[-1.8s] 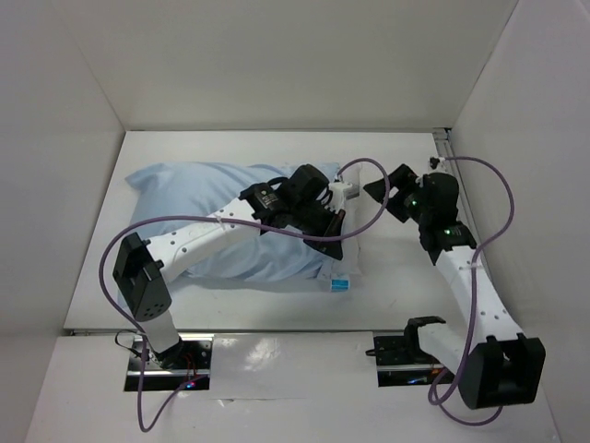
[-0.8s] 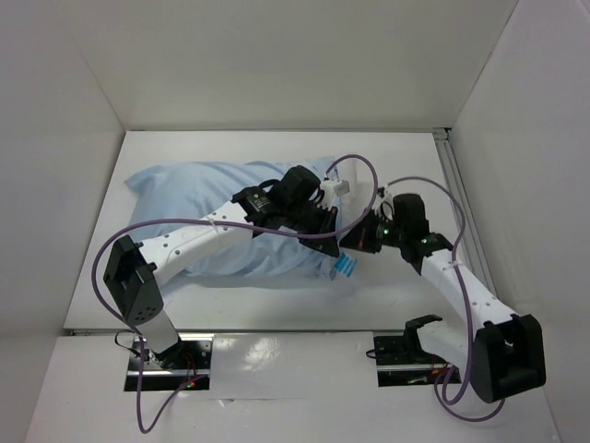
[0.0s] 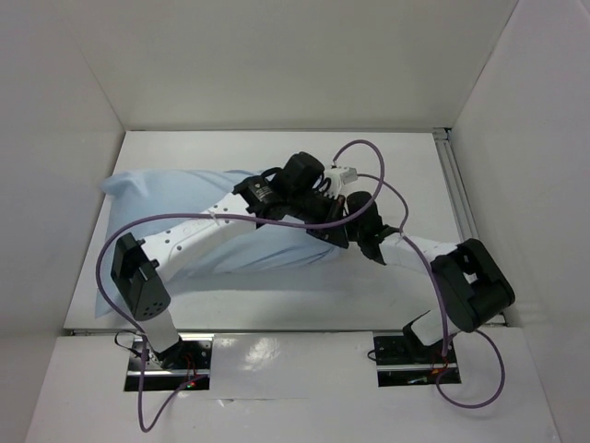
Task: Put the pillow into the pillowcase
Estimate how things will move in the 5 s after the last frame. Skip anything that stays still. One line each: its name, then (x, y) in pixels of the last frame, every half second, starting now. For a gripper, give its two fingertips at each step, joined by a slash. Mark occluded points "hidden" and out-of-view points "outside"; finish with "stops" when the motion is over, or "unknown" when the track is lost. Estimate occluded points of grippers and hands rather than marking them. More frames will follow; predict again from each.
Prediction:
light blue pillowcase: (208, 229) (210, 234) (210, 236) (210, 236) (210, 236) (218, 229) (225, 223) (239, 226) (240, 227) (240, 227) (241, 223)
robot's left gripper: (349, 246)/(349, 246) (329, 210)/(334, 211) (306, 177)/(327, 181) (300, 171)/(320, 175) (308, 172)/(308, 172) (363, 155)/(363, 155) (370, 170)/(370, 170) (365, 163)/(366, 163) (329, 186)/(329, 186) (191, 249)/(221, 235) (197, 247)/(213, 234)
robot's right gripper: (294, 243)/(294, 243) (303, 256)/(303, 256) (343, 244)/(351, 246) (343, 206)/(359, 219) (319, 198)/(321, 199) (312, 178)/(312, 178) (300, 207)/(300, 207) (355, 210)/(368, 219) (365, 240)/(368, 242) (333, 274)/(351, 273) (312, 298)/(325, 294)

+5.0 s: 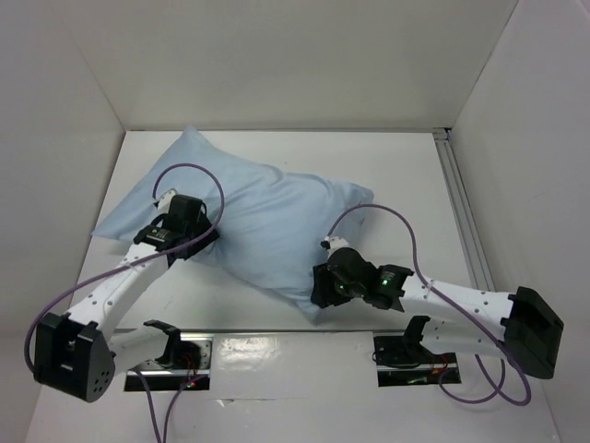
light blue pillowcase: (242, 222) (216, 239) (223, 234) (244, 190) (235, 197) (229, 203) (229, 203) (229, 203) (229, 203) (228, 202) (223, 198)
white pillow: hidden hidden hidden (240, 186) (230, 195) (224, 200) stops
robot's left gripper: (197, 246)/(213, 234) (192, 189)/(192, 189) (214, 162)/(214, 162) (226, 141)/(241, 139) (257, 191)/(272, 193) (265, 250)/(282, 260) (251, 269)/(270, 283) (242, 274)/(257, 285) (241, 277)/(253, 286) (259, 274)/(259, 274) (298, 259)/(298, 259)
robot's right gripper: (312, 298)/(325, 294) (327, 235)/(327, 235) (339, 215)/(339, 215) (368, 170)/(389, 182) (342, 215)/(361, 224) (345, 227)/(362, 237) (345, 227)/(363, 238) (342, 231)/(359, 240) (308, 254)/(325, 258) (304, 256)/(315, 259) (292, 249)/(297, 250)

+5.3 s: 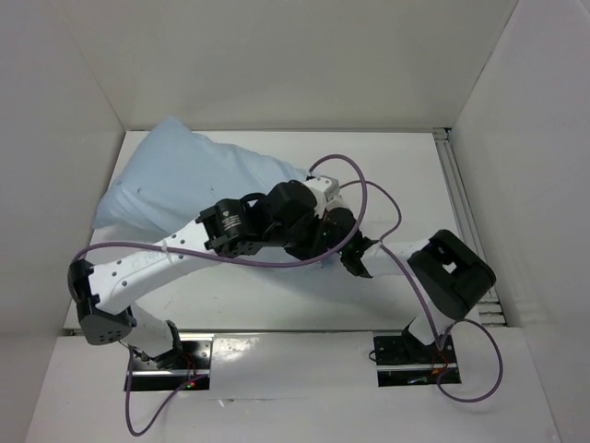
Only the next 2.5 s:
light blue pillowcase: (216, 196) (214, 234) (221, 229) (266, 212) (296, 199) (297, 197)
robot's left gripper: (328, 254)/(328, 254) (325, 189)/(354, 199) (168, 201)/(199, 189) (171, 202)/(200, 190) (206, 225)/(231, 215) (196, 186)/(224, 178)
robot's right gripper: (283, 227)/(287, 228) (351, 177)/(370, 191) (277, 185)/(305, 183) (313, 174)/(313, 174) (351, 165)/(376, 177) (396, 142)/(429, 157)

